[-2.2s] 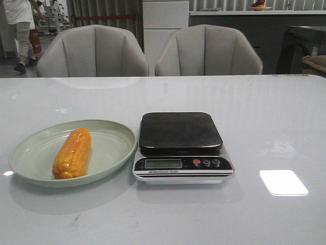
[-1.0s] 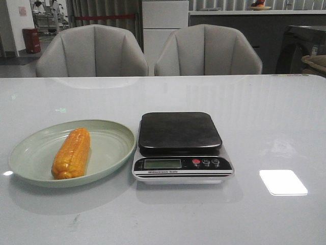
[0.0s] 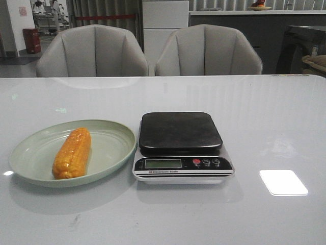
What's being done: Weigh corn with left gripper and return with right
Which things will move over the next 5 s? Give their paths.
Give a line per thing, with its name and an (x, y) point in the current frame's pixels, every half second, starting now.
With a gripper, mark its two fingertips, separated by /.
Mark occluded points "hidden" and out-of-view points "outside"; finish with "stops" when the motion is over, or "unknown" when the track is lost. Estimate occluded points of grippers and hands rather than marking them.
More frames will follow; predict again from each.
orange corn cob: (72, 153) (72, 153) (72, 153) (73, 154) (92, 133) (139, 109) (175, 121) (181, 126) stops
robot's left gripper: outside outside outside/(40, 92) (60, 148)/(97, 148) (80, 161)/(97, 160) (145, 101)/(162, 100) (177, 135)/(199, 134) (160, 96)/(189, 96) (78, 52)/(112, 52) outside outside

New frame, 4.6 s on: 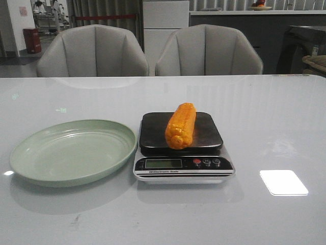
orange corn cob: (181, 126) (181, 126) (181, 126) (181, 126) (181, 126) (181, 126) (181, 126) (118, 124) (80, 133) (76, 151) (76, 151)
robot's right gripper: outside outside outside outside (184, 57)/(226, 68) (169, 116)/(202, 117) (164, 137)/(196, 141) (114, 125)/(143, 131) (53, 163)/(90, 168) (53, 133)/(98, 138) (131, 68)/(176, 68)

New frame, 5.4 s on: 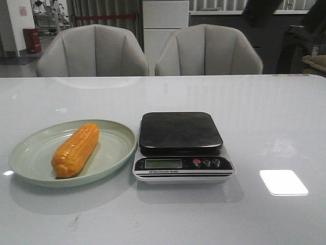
robot's right gripper: (258, 37)/(309, 44) outside outside stops

